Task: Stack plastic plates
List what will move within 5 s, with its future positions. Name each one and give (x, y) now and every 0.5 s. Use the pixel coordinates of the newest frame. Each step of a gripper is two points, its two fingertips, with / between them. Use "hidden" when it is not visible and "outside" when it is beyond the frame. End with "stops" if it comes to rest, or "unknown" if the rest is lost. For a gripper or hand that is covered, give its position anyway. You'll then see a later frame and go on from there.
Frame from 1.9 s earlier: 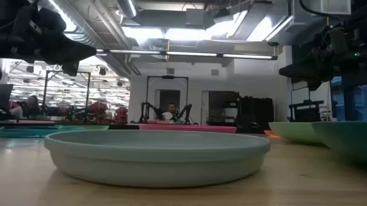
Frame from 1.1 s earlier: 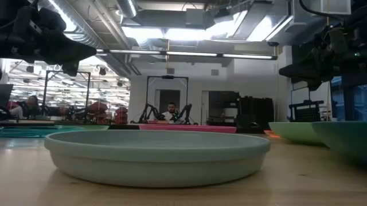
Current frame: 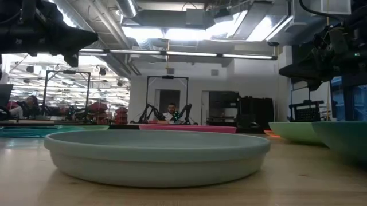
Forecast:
robot's left gripper: (99, 38)/(99, 37) (114, 43)/(114, 43) (158, 49)/(158, 49) (214, 40)/(214, 40) (250, 73)/(258, 65) (272, 104)/(284, 97) (269, 109)/(281, 104) (264, 116)/(277, 111) (264, 131)/(276, 126) (264, 133)/(276, 128) (260, 130)/(271, 126)
robot's right gripper: (280, 74)/(280, 74) (279, 74)/(279, 74) (278, 70)/(278, 70) (278, 68)/(278, 68) (279, 69)/(279, 70) (279, 77)/(279, 77) (278, 80)/(278, 80) stops

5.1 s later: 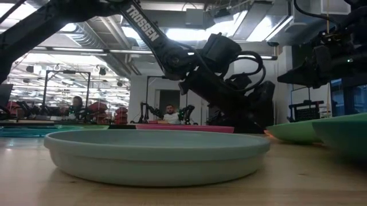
light green plate: (318, 130) (315, 129) (313, 126) (312, 123) (309, 118) (308, 117) (307, 117) (324, 106) (342, 95) (353, 93) (355, 102)
robot's left gripper: (259, 130)/(270, 126) (258, 132)/(265, 131) (254, 130)/(261, 128) (254, 138)/(264, 134) (256, 136)/(260, 134) (255, 129)/(255, 129) (258, 104)/(258, 104) (287, 74)/(287, 74) (341, 55)/(342, 55) outside outside
robot's right gripper: (278, 82)/(278, 82) (278, 82)/(278, 82) (278, 83)/(278, 83) (278, 81)/(278, 81) (278, 83)/(278, 83) (278, 83)/(278, 83) (278, 82)/(278, 82) (277, 59)/(277, 60) (280, 48)/(280, 48) (284, 24)/(284, 25) (283, 35)/(282, 35)

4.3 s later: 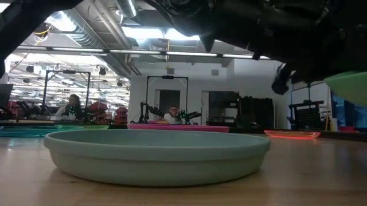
light green plate: (353, 89) (355, 98) (356, 108) (358, 117) stops
opaque pink plate: (178, 132) (178, 132) (178, 132) (178, 132) (178, 132) (178, 132) (178, 132) (178, 132) (182, 132) (181, 130) (188, 122)
gray-green plate: (157, 157) (157, 157) (157, 157) (157, 157) (157, 157) (157, 157) (157, 157) (157, 157) (156, 158) (144, 164) (140, 166)
robot's left gripper: outside outside outside (335, 82)/(352, 76) (242, 35)/(249, 24) (161, 55)/(165, 46) (137, 109)/(145, 106) (128, 126)/(137, 124) (139, 133)/(145, 132) (149, 126)/(150, 126) (158, 119)/(158, 119)
robot's right gripper: (281, 36)/(281, 37) (283, 31)/(283, 31) (282, 35)/(282, 35) (284, 45)/(280, 54) (273, 55)/(270, 64) (264, 59)/(262, 68) (262, 68)/(260, 75) stops

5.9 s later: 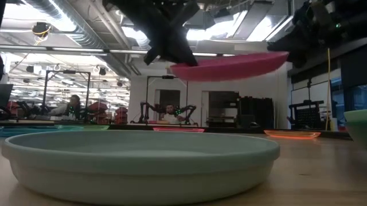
opaque pink plate: (229, 67) (252, 27) (252, 16) (274, 17) (332, 51) (360, 95) (361, 106) hidden hidden hidden hidden
gray-green plate: (140, 166) (140, 166) (140, 166) (140, 166) (140, 166) (140, 166) (140, 166) (140, 166) (140, 166) (140, 166) (131, 165)
robot's left gripper: (196, 68)/(196, 67) (212, 49)/(212, 48) (219, 37)/(219, 36) (240, 38)/(240, 37) (327, 46)/(328, 45) outside outside (327, 64)/(342, 54) (205, 66)/(209, 62) (106, 116)/(109, 114) (102, 145)/(106, 144)
robot's right gripper: (268, 49)/(267, 56) (278, 26)/(275, 36) (278, 28)/(275, 37) (279, 27)/(276, 37) (281, 30)/(277, 40) (281, 32)/(277, 42) (281, 33)/(278, 42) (283, 33)/(279, 43) (286, 46)/(281, 56) (284, 55)/(280, 64) (282, 59)/(278, 68)

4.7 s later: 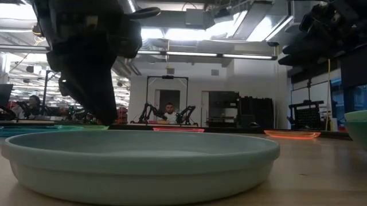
gray-green plate: (140, 166) (125, 164) (167, 139) (187, 128) (199, 121) (202, 122) (216, 112) (264, 81) (331, 39) hidden hidden
robot's left gripper: (110, 124)/(113, 121) (106, 150)/(108, 150) (146, 120)/(147, 120) (170, 101)/(170, 101) (172, 100)/(173, 100) (175, 96)/(175, 96) (171, 100)/(175, 98) (148, 65)/(148, 60) (149, 63)/(149, 58) (150, 63)/(151, 58) (151, 62)/(152, 58)
robot's right gripper: (283, 55)/(279, 64) (280, 63)/(277, 71) (267, 68)/(264, 76) (253, 64)/(250, 71) (224, 92)/(226, 95) (223, 105)/(224, 105) (225, 103)/(225, 103) (241, 55)/(241, 55) (341, 36)/(341, 36) outside outside

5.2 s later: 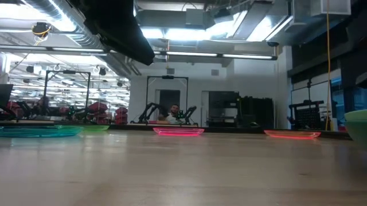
translucent pink plate: (178, 132) (178, 132) (178, 132) (178, 132) (178, 132) (179, 131) (181, 125) (193, 101) (202, 86) (205, 85) (205, 88)
robot's left gripper: (151, 64)/(153, 60) (164, 81)/(167, 79) (169, 98)/(172, 101) (170, 126)/(171, 132) (174, 130)/(175, 134) (176, 136)/(176, 138) (180, 122)/(180, 122) (185, 90)/(185, 90) (189, 80)/(189, 80) (191, 77)/(191, 77) (195, 73)/(193, 74)
robot's right gripper: outside (362, 64)/(331, 69) (255, 46)/(245, 49) (237, 66)/(232, 66) (227, 74)/(226, 73) (224, 76)/(224, 76) (219, 58)/(218, 61) (233, 43)/(223, 46) (230, 69)/(219, 66) (223, 78)/(220, 77) (223, 78)/(223, 78)

